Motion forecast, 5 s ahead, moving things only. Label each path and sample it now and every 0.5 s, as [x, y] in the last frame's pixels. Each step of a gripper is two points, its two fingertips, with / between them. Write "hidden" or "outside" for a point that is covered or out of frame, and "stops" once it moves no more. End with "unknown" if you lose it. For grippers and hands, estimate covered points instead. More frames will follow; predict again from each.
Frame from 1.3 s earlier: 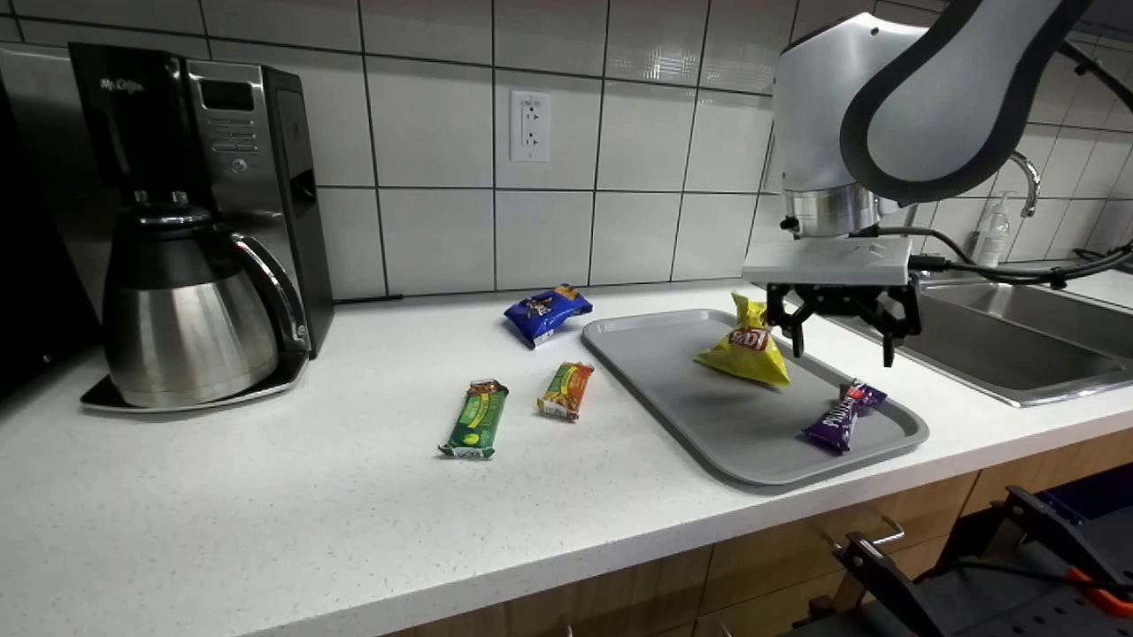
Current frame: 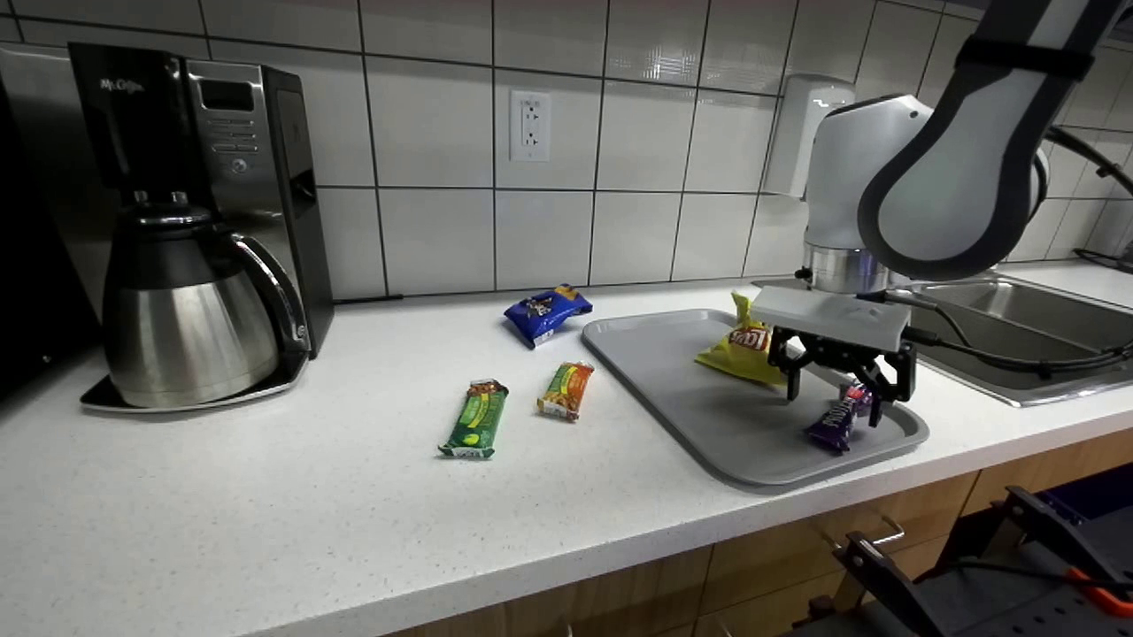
purple snack bar: [843, 416] [836, 415] [827, 404] [822, 381] [828, 358] [851, 349] [874, 344] [898, 343] [912, 354] [913, 370] [915, 373]
gripper: [871, 420]/[794, 399] [858, 422]/[808, 406] [833, 412]/[820, 408] [828, 390]/[814, 385] [834, 362]/[821, 358] [863, 356]/[850, 352] [892, 349]/[879, 344] [911, 350]/[898, 346] [926, 359]/[913, 355] [927, 374]/[914, 370] [944, 377]/[899, 363]

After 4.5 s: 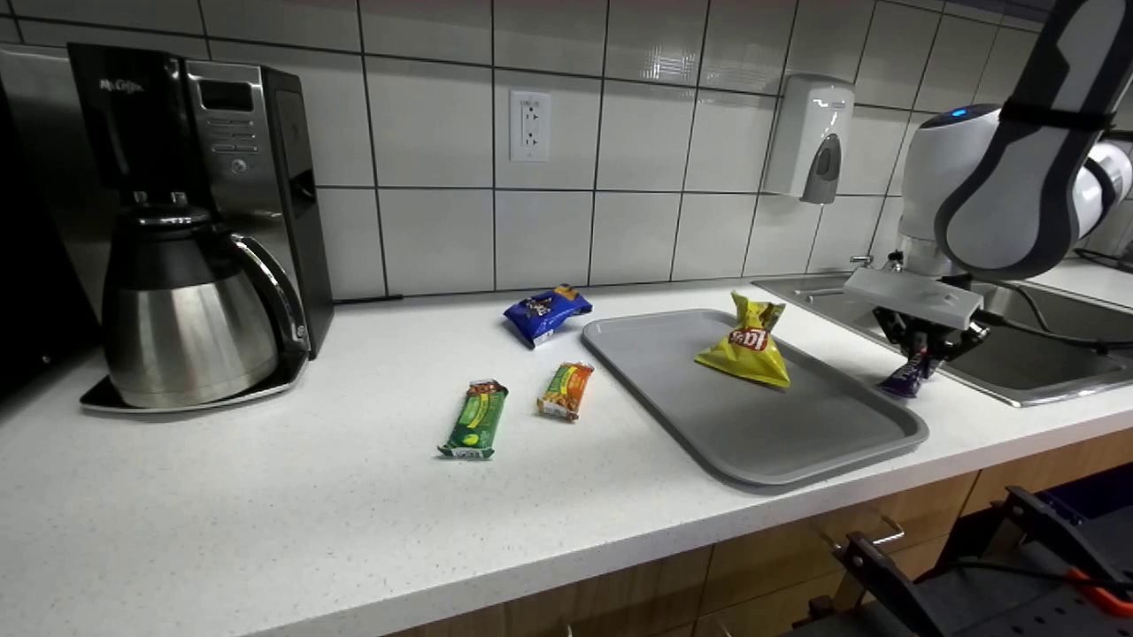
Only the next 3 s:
gripper: [927, 375]/[914, 371] [945, 377]/[898, 363] [949, 366]/[882, 345] [919, 346]/[852, 327] [884, 328]/[818, 312] [855, 317]/[789, 300] [824, 306]/[757, 290]

